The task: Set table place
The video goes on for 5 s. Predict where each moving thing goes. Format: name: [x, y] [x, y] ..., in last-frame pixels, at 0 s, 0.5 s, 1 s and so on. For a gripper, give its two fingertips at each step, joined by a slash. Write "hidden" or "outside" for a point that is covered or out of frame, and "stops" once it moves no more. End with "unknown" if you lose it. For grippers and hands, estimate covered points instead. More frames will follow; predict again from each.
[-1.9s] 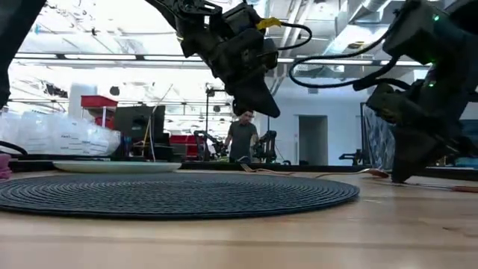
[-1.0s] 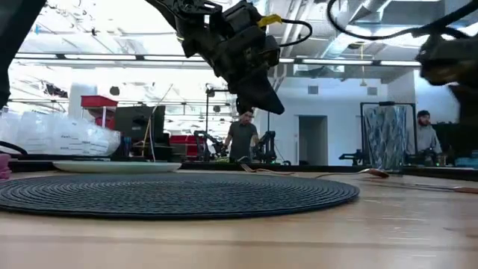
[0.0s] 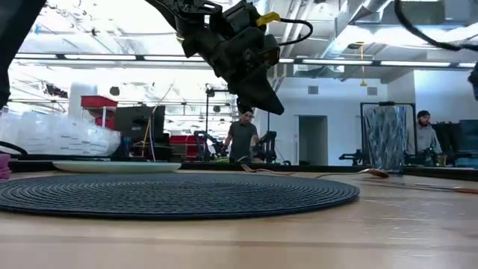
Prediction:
round dark woven placemat: [174, 195] [174, 195] [174, 195] [174, 195] [173, 195] [167, 194] [163, 191] stops
left gripper: [280, 114]/[283, 111] [288, 121]/[291, 118] [323, 123]/[326, 117] [349, 137]/[353, 129] [341, 159]/[351, 149] [322, 174]/[335, 162] [319, 166]/[330, 156] [323, 159]/[333, 150] [331, 158]/[341, 148] [335, 158]/[345, 147] [334, 169]/[343, 158]

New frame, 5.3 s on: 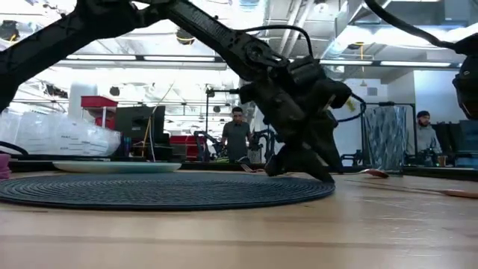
copper table knife: [423, 191] [422, 191] [421, 191] [419, 190] [417, 190] [417, 190] [417, 184] [418, 170] [411, 169] [358, 181] [343, 184]
left gripper: [333, 183]/[342, 173] [343, 169]/[353, 157] [338, 170]/[350, 161] [335, 178]/[344, 169] [335, 182]/[343, 173] [337, 182]/[345, 174] [341, 175]/[347, 168] [345, 157]/[349, 153] [327, 153]/[330, 150] [250, 142]/[253, 140] [217, 145]/[220, 143]

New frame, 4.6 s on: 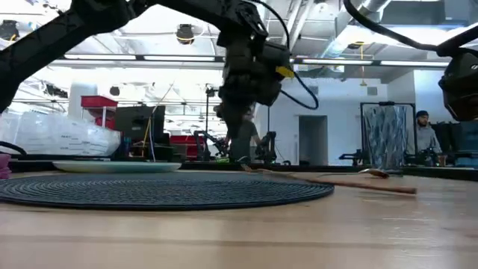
round dark woven placemat: [161, 191] [161, 191] [161, 191] [161, 191] [163, 192] [166, 193] [169, 194] [174, 195] [179, 196] [186, 195] [194, 195]
copper table knife: [345, 184] [343, 184] [340, 184] [338, 185] [335, 184] [332, 183] [330, 183] [331, 182] [331, 182] [334, 181] [337, 181]
left gripper: [232, 140]/[235, 138] [213, 146]/[216, 144] [195, 152]/[198, 150] [176, 158]/[180, 155] [170, 174]/[173, 171] [163, 190]/[166, 187] [165, 201]/[168, 197] [181, 201]/[184, 198] [196, 202]/[199, 198] [215, 202]/[217, 198] [233, 201]/[235, 198]
right gripper: outside outside outside [462, 185]/[456, 182] [443, 188]/[438, 185] [424, 191]/[419, 188] [411, 190]/[406, 187] [405, 182]/[400, 180] [399, 175]/[395, 173] [386, 176]/[383, 174] [366, 174]/[363, 172]

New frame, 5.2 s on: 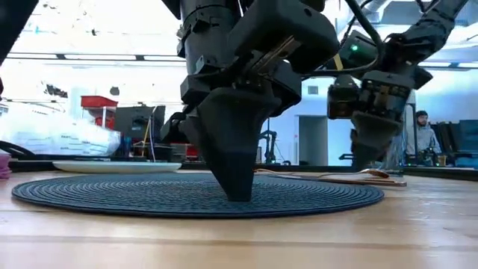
round dark woven placemat: [198, 195] [205, 195] [207, 195] [208, 195] stops
copper table knife: [338, 181] [338, 181] [338, 181] [336, 181] [329, 180] [324, 180] [319, 181] [315, 181] [315, 181] [312, 181] [309, 182]
left gripper: [240, 201]/[242, 197] [253, 201]/[255, 197] [259, 201]/[262, 197] [262, 201]/[264, 197] [265, 201]/[267, 197] [266, 201]/[268, 197] [268, 201]/[270, 198] [269, 202]/[271, 198] [269, 201]/[271, 197] [271, 201]/[273, 198] [274, 202]/[276, 198]
right gripper: [358, 170]/[354, 168] [343, 178]/[340, 176] [339, 176]/[335, 174] [336, 177]/[332, 176] [322, 170]/[318, 168] [316, 167]/[312, 165] [313, 166]/[309, 164] [309, 165]/[305, 163] [311, 175]/[307, 173] [305, 175]/[301, 173] [304, 173]/[300, 171]

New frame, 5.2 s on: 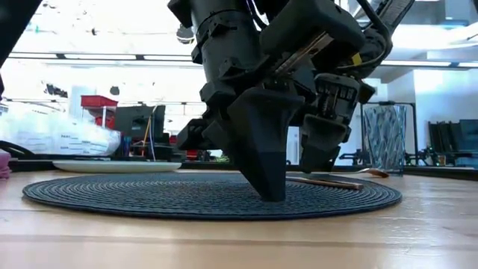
round dark woven placemat: [212, 196] [212, 196] [214, 195] [215, 195] [215, 195] [215, 195] [215, 195] [224, 199] stops
copper table knife: [309, 182] [311, 182] [304, 181] [304, 181] [304, 181] [304, 181] [304, 181] [322, 185] [326, 188] [320, 188] [320, 188]
left gripper: [275, 202]/[277, 198] [276, 201]/[279, 197] [287, 200]/[289, 197] [298, 130]/[302, 127] [229, 78]/[233, 75] [180, 119]/[184, 116] [132, 159]/[135, 157] [143, 175]/[146, 173] [223, 155]/[226, 152] [306, 137]/[311, 132] [311, 134]/[317, 129]
right gripper: [306, 173]/[302, 171] [304, 179]/[300, 177] [294, 177]/[291, 175] [305, 130]/[301, 128] [339, 152]/[335, 149] [334, 165]/[331, 163] [330, 179]/[326, 177] [360, 187]/[356, 184] [378, 160]/[373, 157] [401, 127]/[392, 124] [424, 125]/[407, 122]

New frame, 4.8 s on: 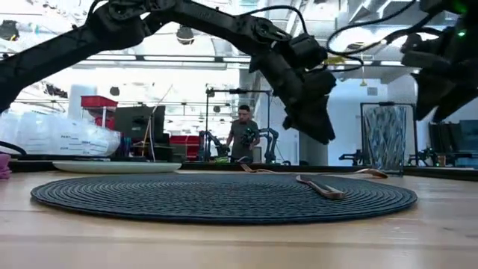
copper spoon: [357, 173] [357, 173] [357, 173] [357, 173] [354, 173] [347, 173] [347, 173] [347, 173] [343, 170] [335, 163] [327, 157]
left gripper: [326, 144]/[334, 138] [287, 120]/[291, 116] [285, 119]/[288, 116] [317, 148]/[322, 144] [316, 167]/[322, 164] [316, 175]/[323, 173] [323, 167]/[330, 164] [330, 159]/[337, 155] [326, 153]/[333, 148] [316, 147]/[322, 143] [306, 141]/[311, 138]
right gripper: [435, 122]/[417, 120] [406, 129]/[392, 127] [400, 131]/[388, 129] [425, 136]/[412, 134] [436, 150]/[421, 146] [434, 149]/[419, 146] [431, 148]/[416, 145] [427, 147]/[413, 144] [426, 143]/[411, 141] [425, 138]/[411, 135] [425, 133]/[411, 129]

